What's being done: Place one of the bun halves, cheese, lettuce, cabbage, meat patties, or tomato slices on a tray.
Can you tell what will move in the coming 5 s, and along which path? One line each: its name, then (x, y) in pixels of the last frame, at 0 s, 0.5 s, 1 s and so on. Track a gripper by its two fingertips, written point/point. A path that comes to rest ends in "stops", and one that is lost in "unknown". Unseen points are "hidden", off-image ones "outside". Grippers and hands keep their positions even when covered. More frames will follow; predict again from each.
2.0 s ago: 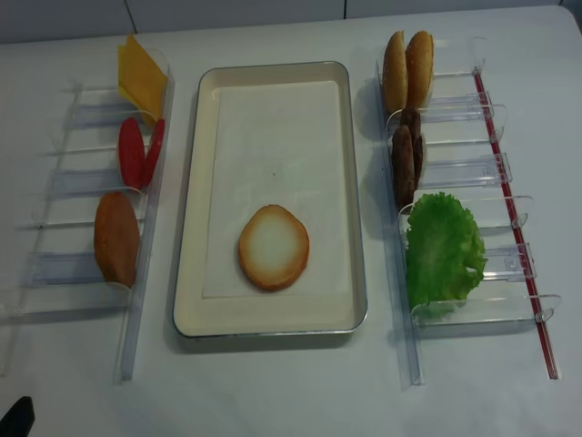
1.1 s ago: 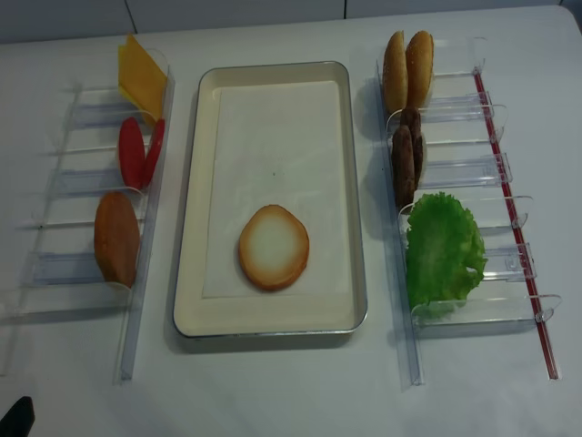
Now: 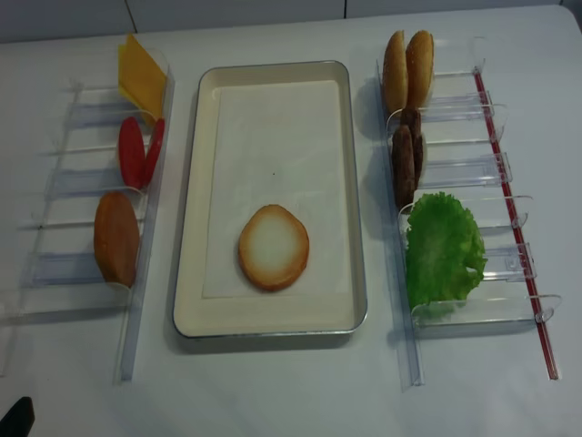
green lettuce leaf: (442, 254) (442, 254) (442, 254) (442, 254) (441, 255) (439, 256) (438, 255) (399, 245) (353, 234) (307, 223) (262, 236)
right gripper: outside (561, 324)/(573, 319) (504, 299)/(518, 295) (451, 267)/(466, 265) (425, 251)/(444, 250) (413, 245)/(429, 245) (409, 247)/(420, 246) (379, 240)/(388, 238) (344, 232)/(353, 228) (310, 223)/(317, 219) (263, 234)/(270, 230)

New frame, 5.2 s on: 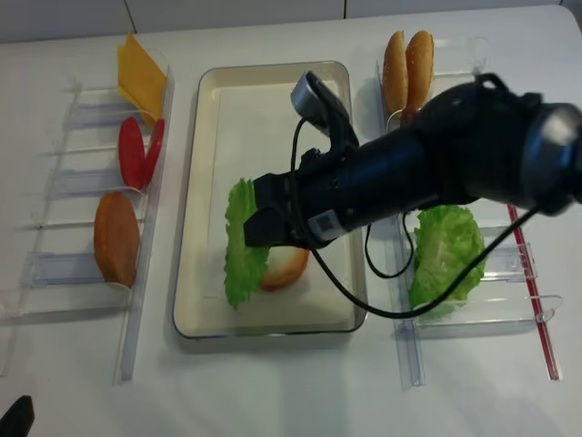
green lettuce leaf: (247, 242) (255, 245) (265, 239) (269, 237) (271, 239) (274, 241) stops
right gripper: (246, 239)/(255, 235) (257, 242)/(263, 237) (275, 235)/(280, 230) (280, 233)/(286, 229) (281, 234)/(287, 230) (291, 242)/(306, 234) (320, 225)/(352, 208) (339, 225)/(375, 206) (415, 242)/(453, 234) (476, 256)/(518, 257) outside

